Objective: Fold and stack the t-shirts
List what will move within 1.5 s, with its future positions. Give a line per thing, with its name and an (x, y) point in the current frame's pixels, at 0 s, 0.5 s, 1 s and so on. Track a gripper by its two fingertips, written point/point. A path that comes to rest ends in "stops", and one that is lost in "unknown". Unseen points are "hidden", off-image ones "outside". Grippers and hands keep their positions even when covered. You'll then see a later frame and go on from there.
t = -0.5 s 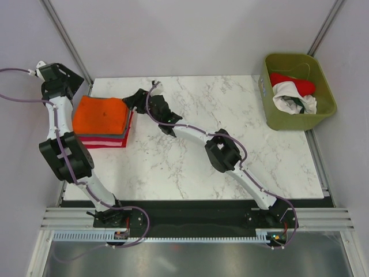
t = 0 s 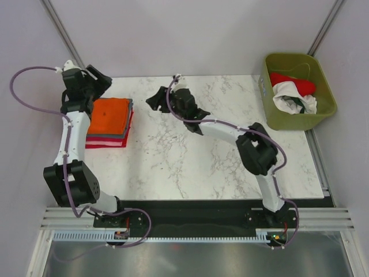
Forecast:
robot's left gripper: (100, 89)/(110, 79) (131, 117)/(141, 111) (145, 156)/(157, 151) (156, 153)/(169, 152)
robot's right gripper: (148, 100)/(157, 101) (202, 124)/(215, 125) (229, 150)/(244, 150) (232, 151)/(247, 152)

